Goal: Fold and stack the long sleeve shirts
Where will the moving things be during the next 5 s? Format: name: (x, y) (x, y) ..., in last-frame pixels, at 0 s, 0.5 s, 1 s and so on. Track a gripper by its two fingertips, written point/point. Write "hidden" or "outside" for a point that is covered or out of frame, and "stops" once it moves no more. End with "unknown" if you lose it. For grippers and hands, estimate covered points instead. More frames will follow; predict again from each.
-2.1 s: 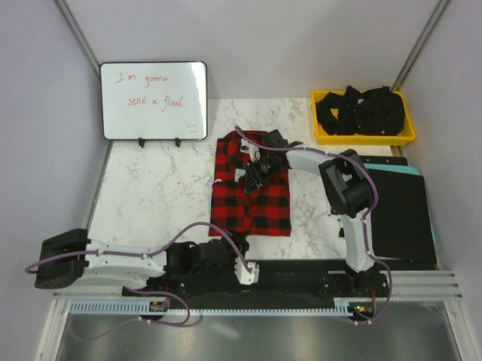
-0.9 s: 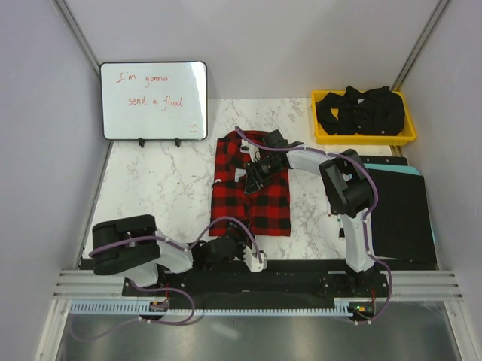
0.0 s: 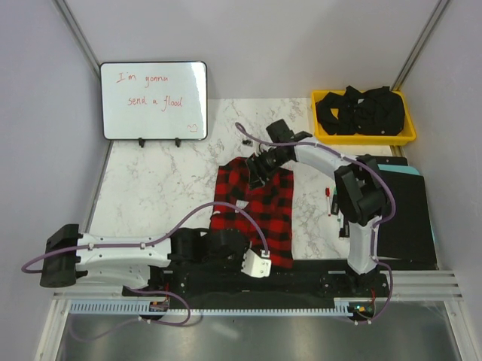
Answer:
red and black plaid shirt: (252, 214) (254, 214) (255, 214) (253, 212) (251, 211) (250, 216) (252, 209) (250, 206) stops
robot's left gripper: (248, 253)/(248, 253) (252, 255)/(252, 255) (257, 208)/(257, 208) (254, 190)/(254, 190) (254, 187)/(254, 187) (251, 205)/(251, 205) (254, 183)/(254, 183) (249, 176)/(249, 182) (218, 162)/(223, 175) (228, 169)/(233, 179) (234, 183)/(234, 183)
robot's right gripper: (250, 189)/(256, 182) (260, 178)/(264, 173) (257, 190)/(257, 189) (256, 195)/(257, 194) (257, 188)/(259, 185) (255, 185)/(256, 183) (255, 195)/(255, 194) (255, 183)/(256, 180) (255, 177)/(256, 174) (255, 178)/(255, 177) (254, 183)/(254, 183)

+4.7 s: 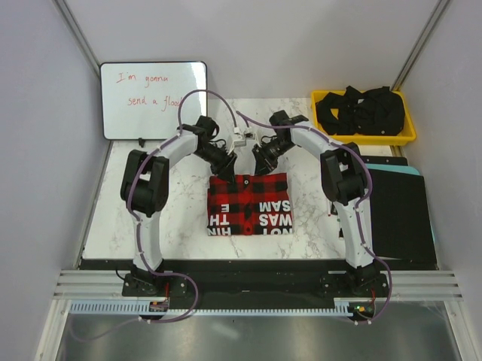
red and black plaid shirt: (249, 205) (248, 206) (246, 208) (245, 208) (242, 206) (242, 206) (243, 206) (246, 205) (254, 190) stops
robot's left gripper: (234, 179)/(236, 182) (234, 179)/(234, 179) (234, 182)/(234, 182) (226, 180)/(226, 180) (229, 182)/(229, 182) (216, 171)/(222, 180) (214, 174)/(221, 183) (219, 178)/(219, 178) (219, 171)/(220, 172) (228, 179)/(234, 182) (225, 205)/(230, 199)
robot's right gripper: (254, 179)/(255, 177) (252, 183)/(252, 182) (244, 186)/(244, 186) (248, 192)/(248, 191) (248, 185)/(249, 185) (267, 166)/(274, 161) (272, 184)/(275, 181) (281, 185)/(281, 185) (276, 165)/(278, 164) (274, 161)/(282, 157) (269, 198)/(274, 199)

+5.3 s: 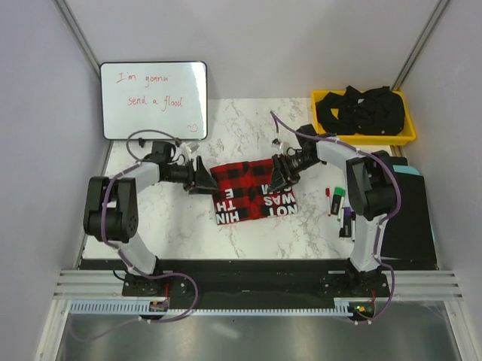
red and black plaid shirt: (253, 192) (253, 192) (235, 196) (235, 196) (237, 193) (241, 187) (244, 181) stops
robot's left gripper: (213, 192)/(219, 187) (204, 148)/(214, 151) (187, 178)/(196, 173) (223, 202)/(227, 199) (198, 175)/(203, 168) (187, 191)/(197, 179) (194, 193)/(203, 182) (211, 181)/(220, 172) (217, 176)/(224, 170) (224, 174)/(224, 174) (216, 103)/(216, 103)
robot's right gripper: (268, 190)/(274, 190) (265, 167)/(270, 164) (233, 174)/(235, 159) (256, 164)/(262, 155) (259, 187)/(260, 184) (253, 150)/(255, 143) (238, 170)/(240, 160) (244, 175)/(247, 170) (244, 175)/(247, 169) (245, 174)/(248, 169) (276, 138)/(282, 134)

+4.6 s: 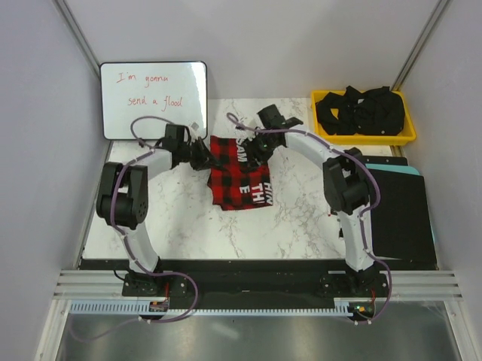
red and black plaid shirt: (240, 173) (244, 180) (247, 187) (249, 192) (249, 192) (249, 204) (252, 219) (252, 219) (252, 219) (252, 219) (246, 217)
robot's left gripper: (220, 164)/(220, 164) (232, 115)/(232, 115) (253, 192)/(253, 193) (257, 169)/(268, 182) (221, 168)/(229, 171) (231, 220)/(235, 223) (230, 182)/(236, 187) (220, 203)/(223, 204) (215, 187)/(222, 191) (220, 176)/(224, 183) (214, 185)/(218, 192)
robot's right gripper: (250, 167)/(254, 162) (281, 142)/(288, 139) (303, 147)/(310, 146) (300, 173)/(310, 173) (284, 199)/(291, 199) (259, 148)/(265, 146) (276, 175)/(283, 171) (273, 190)/(275, 188) (255, 175)/(258, 171) (246, 179)/(250, 176) (225, 176)/(225, 175)

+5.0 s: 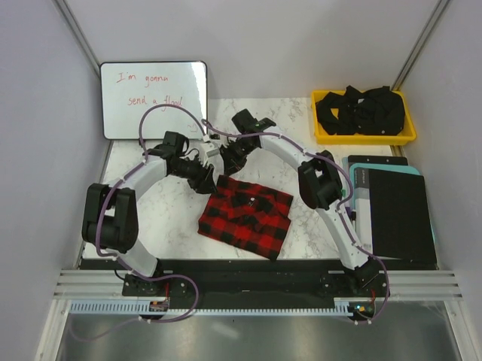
red and black plaid shirt: (246, 217) (246, 217) (246, 217) (246, 216) (245, 211) (243, 209) (243, 208) (249, 192) (252, 181) stops
robot's left gripper: (214, 185)/(218, 192) (230, 183)/(233, 196) (241, 184)/(243, 193) (243, 186)/(243, 186) (243, 177)/(243, 177) (217, 162)/(224, 167) (217, 193)/(224, 193) (219, 189)/(225, 187) (217, 170)/(231, 167) (218, 209)/(238, 214) (212, 213)/(235, 217)
robot's right gripper: (225, 176)/(225, 175) (261, 161)/(265, 157) (251, 178)/(254, 176) (247, 185)/(247, 185) (247, 180)/(247, 180) (250, 154)/(255, 149) (266, 197)/(270, 196) (272, 172)/(276, 172) (281, 135)/(298, 132) (273, 207)/(293, 205) (266, 217)/(286, 216)

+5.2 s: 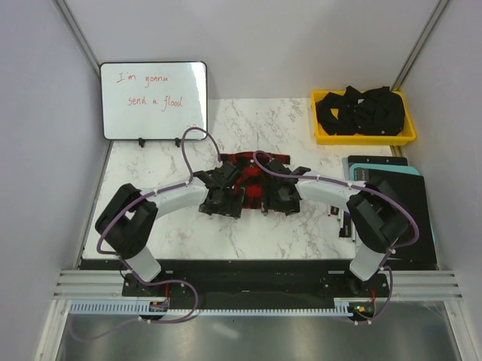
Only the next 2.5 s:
red and black plaid shirt: (252, 181) (256, 156) (259, 131) (261, 121) stops
robot's left gripper: (213, 213)/(236, 216) (223, 178)/(245, 180) (230, 144)/(250, 145) (225, 147)/(245, 148) (207, 139)/(228, 146) unknown
robot's right gripper: (266, 213)/(286, 214) (272, 177)/(290, 181) (271, 143)/(288, 147) (271, 145)/(292, 148) (297, 140)/(321, 133) unknown

